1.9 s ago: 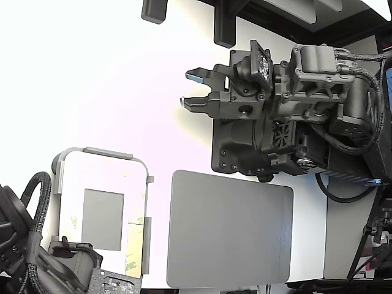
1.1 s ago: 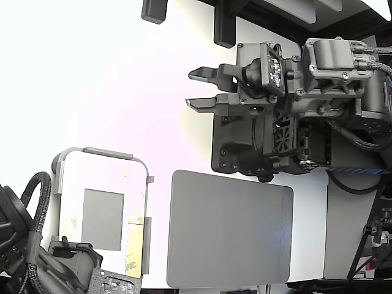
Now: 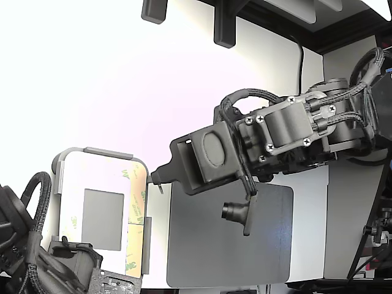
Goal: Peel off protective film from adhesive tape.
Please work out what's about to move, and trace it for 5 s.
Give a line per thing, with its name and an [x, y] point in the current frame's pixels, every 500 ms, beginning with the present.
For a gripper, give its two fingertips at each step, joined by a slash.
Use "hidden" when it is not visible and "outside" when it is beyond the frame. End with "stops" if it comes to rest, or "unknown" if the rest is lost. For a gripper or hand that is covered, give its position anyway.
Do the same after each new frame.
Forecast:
right gripper: [151, 178]/[159, 184] [130, 210]/[143, 218] [124, 224]/[136, 231] [118, 238]/[130, 244] [113, 250]/[124, 255] [111, 253]/[122, 258] stops

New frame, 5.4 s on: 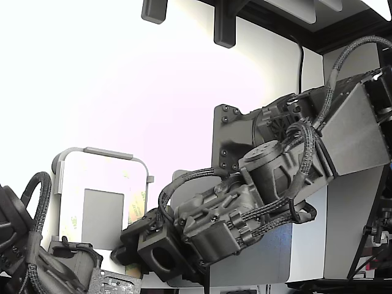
right gripper: [111, 255]/[121, 260] [112, 257]/[122, 262] [114, 259]/[123, 263] [115, 263]/[123, 267] [115, 267]/[124, 271] [115, 269]/[123, 273] [115, 272]/[123, 275] [115, 273]/[123, 276] [116, 272]/[124, 275] [116, 271]/[123, 274] [116, 269]/[122, 272]

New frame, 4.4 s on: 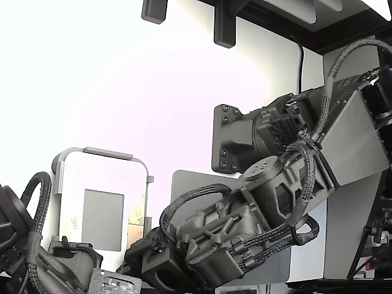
right gripper: [116, 271]/[123, 274] [116, 269]/[122, 272] [116, 268]/[121, 270] [117, 266]/[121, 269] [118, 266]/[121, 269] [120, 265]/[123, 267] [120, 263]/[122, 265] [118, 262]/[120, 263] [116, 260]/[119, 262] [114, 259]/[118, 259] [116, 250]/[119, 238]

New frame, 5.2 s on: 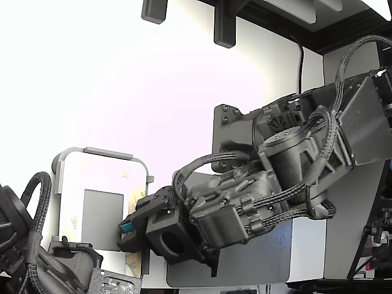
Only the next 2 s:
right gripper: [118, 244]/[119, 227] [137, 176]/[152, 182] [153, 143]/[161, 155] [169, 109]/[171, 129] [185, 76]/[181, 102]

